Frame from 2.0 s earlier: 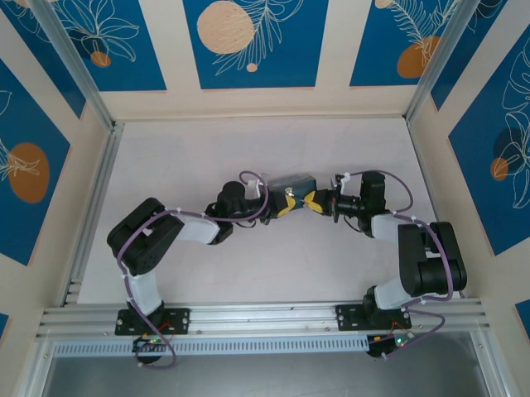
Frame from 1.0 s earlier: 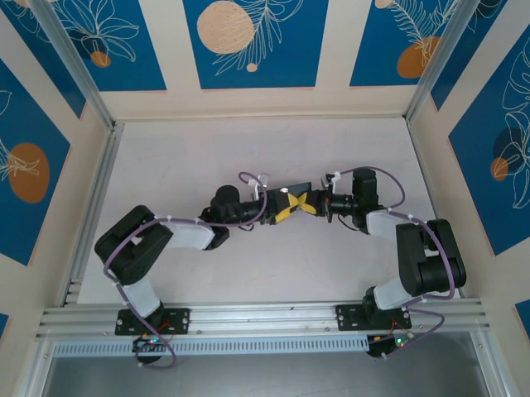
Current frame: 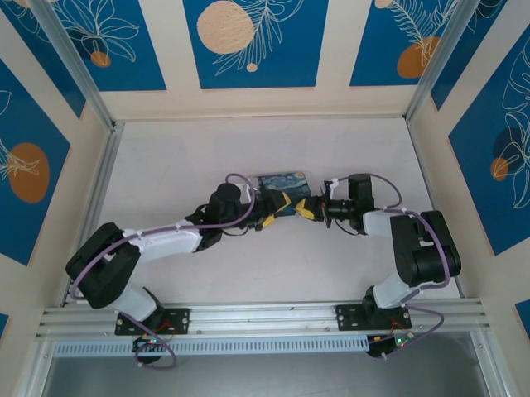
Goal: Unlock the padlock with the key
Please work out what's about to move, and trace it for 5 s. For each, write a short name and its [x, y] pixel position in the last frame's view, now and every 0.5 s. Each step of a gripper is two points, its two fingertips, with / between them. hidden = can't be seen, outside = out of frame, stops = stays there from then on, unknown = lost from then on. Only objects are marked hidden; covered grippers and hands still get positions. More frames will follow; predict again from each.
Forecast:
blue Starry Night tin box: [284, 194] [278, 196] [275, 196] [274, 196] [275, 195] [276, 193] [277, 192] [277, 190] [278, 190] [277, 188] [275, 187]
small padlock: [294, 209] [288, 218] [285, 218] [282, 218] [282, 217] [282, 215] [282, 215] [283, 214] [284, 213] [283, 211] [281, 209]
small silver keys on ring: [298, 209] [293, 222] [291, 222] [289, 222] [289, 222] [289, 221] [289, 220] [290, 220] [290, 219] [289, 216] [287, 214]
robot's left gripper: [277, 215]/[289, 202] [272, 230]/[286, 217] [267, 237]/[280, 226] [271, 229]/[280, 221] [274, 222]/[280, 217] [276, 219]/[281, 214] [280, 215]/[282, 212] [281, 213]/[281, 213] [282, 213]/[283, 213] [282, 212]/[282, 211] [279, 208]/[280, 208]
robot's right gripper: [297, 207]/[297, 207] [293, 220]/[293, 221] [290, 219]/[290, 220] [289, 219]/[289, 219] [289, 218]/[289, 219] [289, 218]/[289, 218] [289, 217]/[289, 217] [289, 216]/[289, 217] [291, 215]/[291, 215] [291, 212]/[291, 212] [287, 209]/[287, 210]

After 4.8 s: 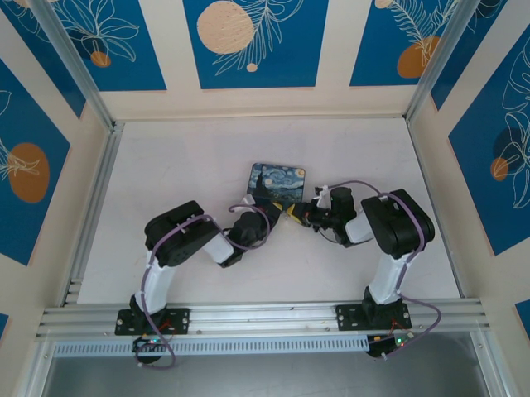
blue Starry Night tin box: [275, 187] [274, 186] [276, 187] [283, 189] [290, 190] [296, 193] stops
small padlock: [282, 209] [281, 208] [282, 209] [286, 211] [290, 213] stops
robot's left gripper: [280, 209]/[280, 209] [279, 208]/[279, 208] [282, 210]/[282, 209] [285, 211]/[285, 211] [290, 214]/[290, 214] [294, 216]/[295, 216] stops
robot's right gripper: [287, 210]/[288, 210] [287, 210]/[287, 210] [288, 210]/[288, 210] [286, 205]/[292, 214] [294, 212]/[305, 218] [298, 225]/[308, 224] [296, 228]/[305, 226] [297, 227]/[306, 224] [299, 224]/[302, 223] [298, 224]/[298, 224] [292, 214]/[303, 214]

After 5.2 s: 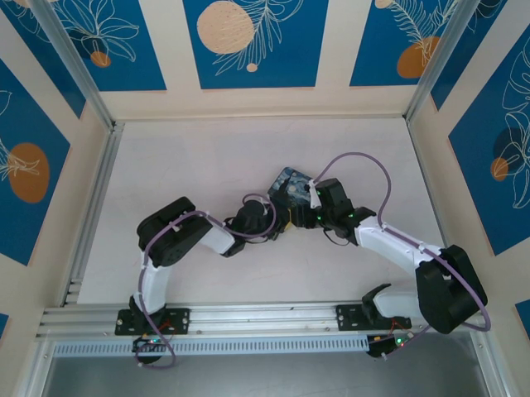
robot's right gripper: [293, 214]/[304, 213] [297, 219]/[304, 216] [296, 221]/[303, 219] [294, 219]/[302, 217] [300, 229]/[309, 228] [298, 230]/[306, 228] [298, 226]/[306, 224] [292, 221]/[299, 219] [296, 219]/[296, 218] [289, 217]/[290, 217] [290, 224]/[297, 223]

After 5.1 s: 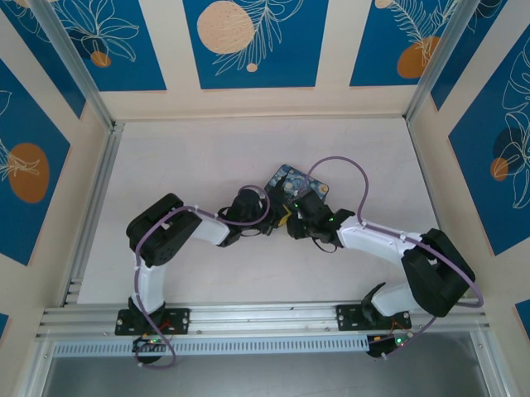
blue Starry Night tin box: [296, 192] [296, 191] [295, 190] [293, 190] [292, 191] [289, 188] [287, 186] [286, 183] stops
robot's left gripper: [290, 215]/[290, 215] [289, 215]/[290, 214] [289, 214]/[289, 213] [287, 214]/[288, 214] [284, 221]/[286, 216] [272, 232]/[282, 216] [253, 215]/[272, 200] [229, 194]/[253, 183] [223, 197]/[247, 184] stops
robot's right gripper: [292, 225]/[299, 224] [291, 223]/[298, 220] [295, 219]/[296, 219] [287, 221]/[295, 220] [291, 218]/[304, 220] [294, 208]/[306, 213] [296, 188]/[308, 193] [290, 210]/[307, 214] [287, 209]/[304, 213] [283, 207]/[299, 210] [285, 206]/[297, 209]

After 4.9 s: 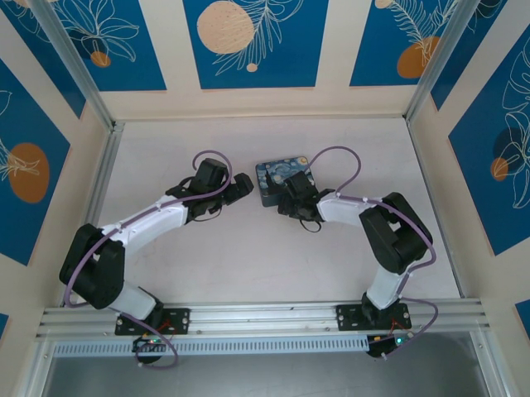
robot's left gripper: [224, 199]/[247, 186] [224, 201]/[248, 188] [235, 190]/[259, 179] [240, 196]/[265, 188] stops
robot's right gripper: [285, 207]/[299, 210] [289, 208]/[295, 210] [291, 209]/[297, 211] [292, 209]/[302, 213] [300, 206]/[310, 209] [297, 211]/[307, 214] [296, 211]/[303, 214] [295, 211]/[299, 212] stops

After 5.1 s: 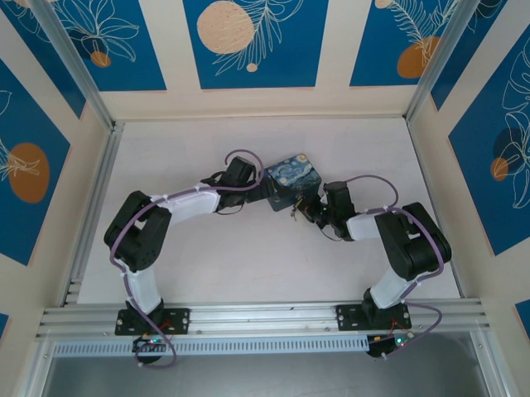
blue Starry Night tin box: [292, 182] [293, 177] [302, 179] [306, 182] [310, 186] stops
small padlock: [296, 206] [306, 195] [316, 198] [319, 203] [321, 207] [322, 209] [322, 212] [321, 214] [290, 227] [264, 238] [274, 241]
small silver keys on ring: [293, 215] [301, 203] [313, 203] [315, 208] [317, 212] [318, 214] [318, 217] [318, 220] [287, 235] [262, 246] [270, 244]
robot's left gripper: [244, 197]/[268, 190] [248, 196]/[271, 189] [241, 206]/[265, 200] [238, 206]/[263, 200] [265, 186]/[292, 185] [266, 191]/[293, 194] [266, 190]/[293, 194] [265, 190]/[293, 194] [241, 180]/[270, 179] [213, 187]/[243, 184] [198, 184]/[228, 179]
robot's right gripper: [299, 205]/[300, 206] [309, 194]/[310, 195] [319, 197]/[319, 198] [321, 204]/[322, 204] [325, 208]/[325, 208] [327, 208]/[327, 208] [333, 200]/[334, 200] [334, 210]/[334, 210] [291, 238]/[292, 239] [260, 234]/[262, 235] [274, 224]/[290, 230]

